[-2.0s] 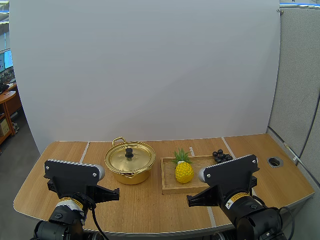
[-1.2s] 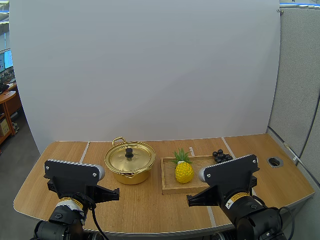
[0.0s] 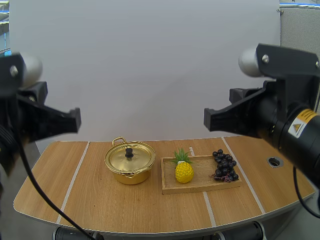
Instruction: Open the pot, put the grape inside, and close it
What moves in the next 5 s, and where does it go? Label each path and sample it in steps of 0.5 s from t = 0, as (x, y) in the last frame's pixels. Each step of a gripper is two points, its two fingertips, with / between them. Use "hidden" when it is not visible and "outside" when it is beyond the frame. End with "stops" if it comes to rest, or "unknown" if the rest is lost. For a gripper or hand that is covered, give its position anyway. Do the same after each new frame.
robot's left gripper: (43, 85)/(43, 85) (59, 77)/(59, 77) (93, 101)/(93, 101) (99, 109)/(100, 110) (89, 104)/(110, 116) (98, 108)/(117, 121) (115, 120)/(129, 131) (127, 133)/(140, 143) (128, 140)/(140, 150) (128, 147)/(140, 156) (131, 148)/(136, 152)
robot's right gripper: (238, 95)/(238, 95) (226, 115)/(226, 115) (216, 127)/(216, 127) (220, 128)/(225, 127) (202, 128)/(232, 127) stops

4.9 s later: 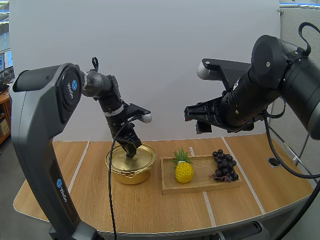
gold pot lid with black knob: (131, 157) (125, 141) (116, 82) (107, 26) (100, 4) (98, 0) stops
robot's left gripper: (131, 148)/(136, 152) (126, 143)/(131, 147) (116, 69)/(122, 74) outside outside stops
robot's right gripper: (200, 128)/(230, 128) (200, 128)/(230, 128) (200, 128)/(230, 128) (201, 128)/(231, 127) (222, 130)/(251, 128) (225, 133)/(253, 130) (236, 143)/(263, 139) (233, 157)/(258, 155) (226, 164)/(249, 162) (222, 169)/(244, 168) (218, 172)/(239, 172)

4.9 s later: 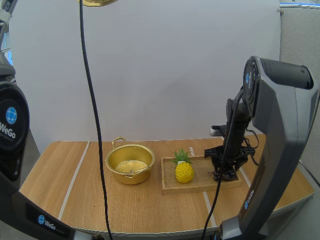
bunch of dark grapes: (223, 166) (223, 166) (223, 166) (225, 160) (230, 143) (213, 113) (187, 111) (161, 126) (142, 131) (137, 142) (134, 157)
robot's right gripper: (219, 171)/(240, 171) (218, 172)/(239, 172) (218, 172)/(238, 172) (221, 172)/(234, 172) (225, 147)/(238, 147) (204, 111)/(218, 113) (184, 109)/(196, 110) (151, 132)/(163, 130) (132, 132)/(143, 129) (129, 147)/(139, 143) (126, 160)/(137, 156)

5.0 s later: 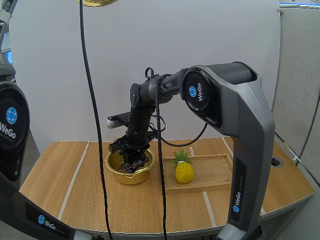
robot's right gripper: (126, 160)/(137, 156) (126, 169)/(136, 165) (123, 169)/(133, 166) (129, 168)/(139, 165) (126, 169)/(142, 163) (124, 163)/(142, 157) (121, 128)/(141, 122) (130, 113)/(153, 106) (158, 85)/(159, 85) (186, 78)/(186, 78) (202, 122)/(202, 122)

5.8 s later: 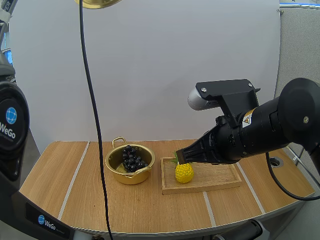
gold pot lid with black knob: (99, 0) (107, 23) (115, 109) (127, 134) (129, 146) (128, 156) stops
robot's left gripper: outside outside/(111, 1) (115, 97)/(122, 101) (128, 123)/(133, 127) (129, 138)/(134, 141) (128, 148)/(133, 151) (129, 147)/(134, 150) (130, 150)/(135, 153) (127, 152)/(141, 159) (125, 124)/(140, 133) (111, 99)/(129, 112)

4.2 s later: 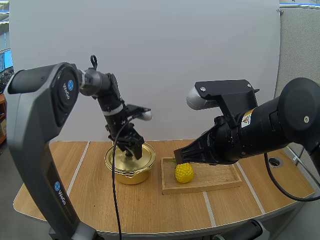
robot's left gripper: (127, 148)/(141, 156) (119, 111)/(135, 121) (106, 106)/(126, 121) (98, 122)/(113, 131) (101, 138)/(101, 138) (96, 153)/(96, 153) (90, 137)/(90, 137) (84, 113)/(84, 113) (93, 141)/(93, 141) (98, 158)/(98, 158) (101, 169)/(101, 169)
robot's right gripper: (200, 150)/(200, 150) (200, 150)/(200, 150) (200, 150)/(200, 150) (200, 150)/(200, 150) (201, 150)/(201, 150) (222, 142)/(222, 142) (227, 117)/(227, 117) (222, 128)/(222, 128) (216, 156)/(216, 156) (213, 177)/(213, 177) (214, 178)/(214, 178)

